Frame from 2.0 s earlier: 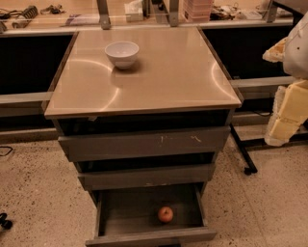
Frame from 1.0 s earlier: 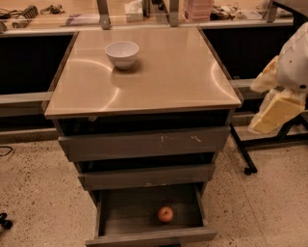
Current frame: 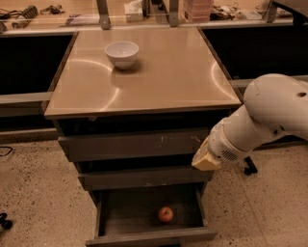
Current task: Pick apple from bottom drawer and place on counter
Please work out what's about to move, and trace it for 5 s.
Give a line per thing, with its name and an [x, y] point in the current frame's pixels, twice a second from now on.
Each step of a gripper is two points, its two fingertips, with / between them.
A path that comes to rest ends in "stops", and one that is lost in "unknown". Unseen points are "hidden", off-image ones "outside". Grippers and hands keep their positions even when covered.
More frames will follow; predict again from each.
robot gripper: [194, 159]/[192, 165] [193, 165]/[192, 171] [192, 171]/[191, 177] [192, 177]/[190, 182] [191, 183]/[190, 187] [189, 186]/[188, 190] [188, 195]/[186, 199] [183, 203]/[181, 208] [180, 210]/[178, 215] [177, 212]/[176, 217] [175, 212]/[173, 218]

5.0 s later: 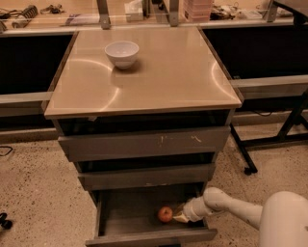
red apple: [166, 215] [166, 215] [166, 215] [166, 215] [165, 215] [165, 214] [165, 214] [165, 213] [167, 210] [174, 199] [175, 197]
robot gripper: [175, 212]/[173, 218] [174, 205]/[169, 225] [173, 201]/[168, 228] [170, 200]/[164, 228] [168, 200]/[163, 227] [167, 202]/[163, 225] [166, 204]/[162, 223] [165, 202]/[162, 222] [167, 199]/[164, 220] [174, 188]/[170, 211] [175, 185]/[171, 209]

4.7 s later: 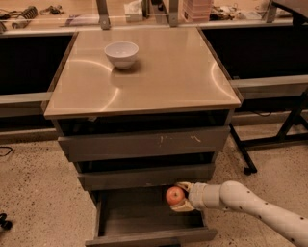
red apple: [175, 196] [175, 197] [176, 194] [176, 185] [175, 165] [172, 151] [171, 146] [171, 135] [172, 119] [171, 101] [166, 76]
robot gripper: [175, 184]/[171, 208] [175, 185]/[171, 210] [175, 181]/[172, 207] [175, 171]/[172, 198] [173, 150]/[170, 181] [170, 135]/[167, 169] [168, 129]/[166, 163] [169, 118]/[166, 152] [172, 103]/[166, 135] [173, 85]/[165, 115] [168, 62]/[159, 89]

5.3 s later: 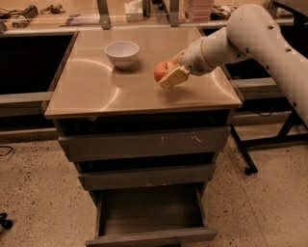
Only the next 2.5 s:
red apple: [166, 73] [168, 75] [168, 80] stops
robot gripper: [170, 60]/[159, 85] [172, 64]/[161, 86] [172, 69]/[160, 89] [173, 69]/[160, 90] [173, 69]/[160, 90] [178, 66]/[161, 94]

